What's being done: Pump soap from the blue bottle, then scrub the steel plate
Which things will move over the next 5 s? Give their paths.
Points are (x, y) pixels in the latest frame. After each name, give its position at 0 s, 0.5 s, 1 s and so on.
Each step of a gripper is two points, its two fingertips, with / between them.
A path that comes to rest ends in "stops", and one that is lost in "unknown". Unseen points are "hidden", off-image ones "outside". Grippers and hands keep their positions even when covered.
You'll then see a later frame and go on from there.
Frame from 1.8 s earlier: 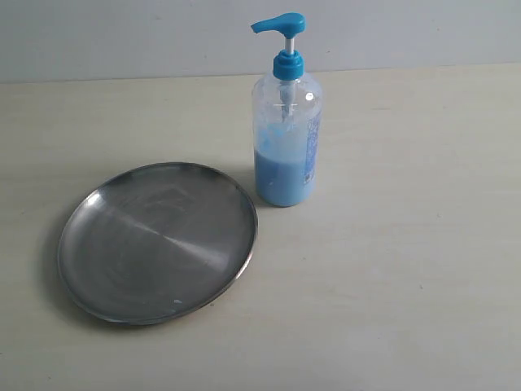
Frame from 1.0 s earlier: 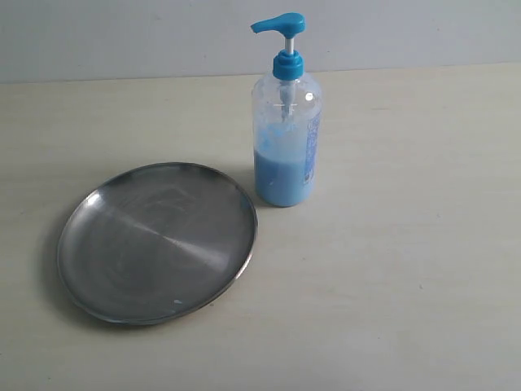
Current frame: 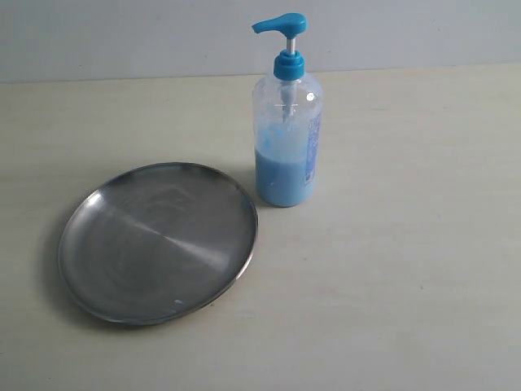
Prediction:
robot's right gripper: outside outside outside (508, 87)/(508, 87) (419, 124)/(420, 124) (383, 126)/(383, 126) (377, 126)/(378, 126) (347, 151)/(348, 151) (265, 171)/(330, 139) (257, 127)/(326, 105) (251, 127)/(318, 108)

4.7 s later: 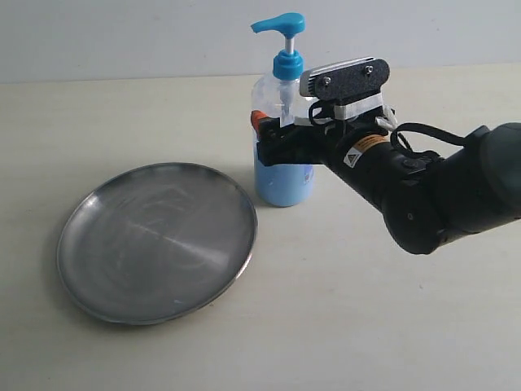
blue soap pump bottle: (287, 126) (287, 126) (288, 121) (278, 122) (263, 119) (241, 115) (227, 120) stops
robot's right gripper: (255, 120)/(324, 101) (245, 123)/(310, 106) (251, 122)/(306, 110) (248, 126)/(301, 106) (229, 131)/(279, 100) (212, 129)/(255, 90) (197, 141)/(234, 95) stops

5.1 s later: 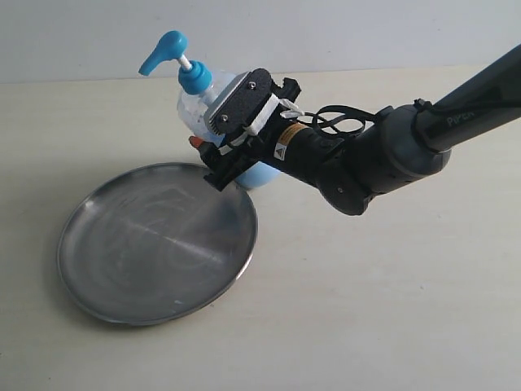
robot's left gripper: outside outside outside outside outside outside outside (44, 48)/(45, 48) outside (172, 17)/(172, 17) (177, 30)/(178, 30)

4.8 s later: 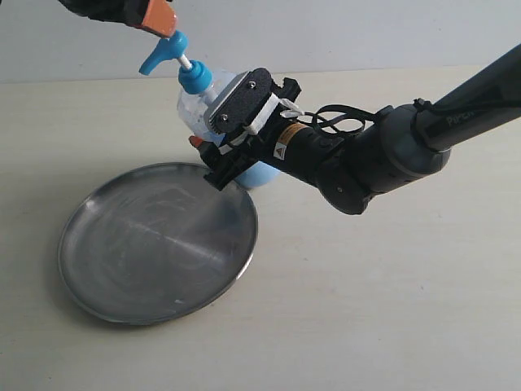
robot's left gripper: (172, 20)/(173, 20) (177, 24)/(177, 24) (173, 24)/(174, 25) (176, 24)/(177, 24) (176, 24)/(177, 24) (176, 24)/(177, 24) (184, 29)/(184, 29) (184, 29)/(185, 29) (184, 28)/(185, 28) (189, 37)/(189, 37) (195, 46)/(196, 46)

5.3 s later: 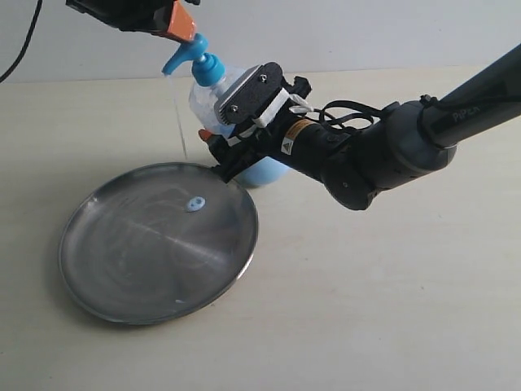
blue soap pump bottle: (234, 118) (231, 118) (228, 119) (231, 117) (248, 111) (264, 106) stops
robot's left gripper: (199, 50)/(200, 50) (201, 48)/(202, 48) (180, 8)/(181, 8) outside outside (88, 13)/(89, 13) (88, 14)/(89, 15) (88, 14)/(89, 15) (90, 48)/(90, 49) (84, 118)/(85, 118) (90, 161)/(90, 161)
robot's right gripper: (201, 137)/(240, 95) (203, 135)/(244, 95) (198, 138)/(238, 96) (202, 133)/(244, 94) (217, 121)/(266, 92) (236, 108)/(287, 93) (226, 113)/(275, 95) (219, 98)/(280, 76) (241, 80)/(311, 56) (331, 157)/(372, 134) (431, 86)/(431, 86)

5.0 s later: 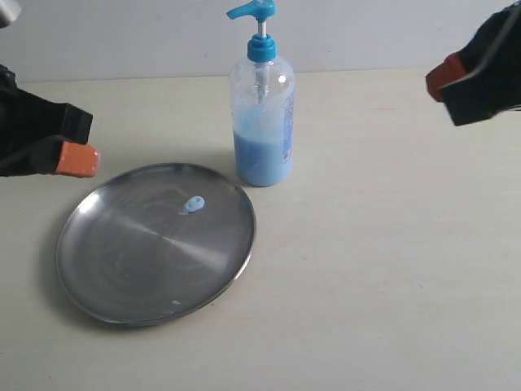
robot's left gripper: (90, 161)/(90, 161) (102, 191)/(103, 191) (134, 216)/(135, 217) (143, 204)/(143, 204) (143, 202)/(144, 202) (142, 205)/(143, 205) (143, 202)/(144, 202) (144, 198)/(144, 198) (148, 190)/(148, 190) (148, 191)/(148, 191) (149, 196)/(150, 197)
robot's right gripper: (431, 86)/(431, 86) outside (500, 104)/(501, 103) stops

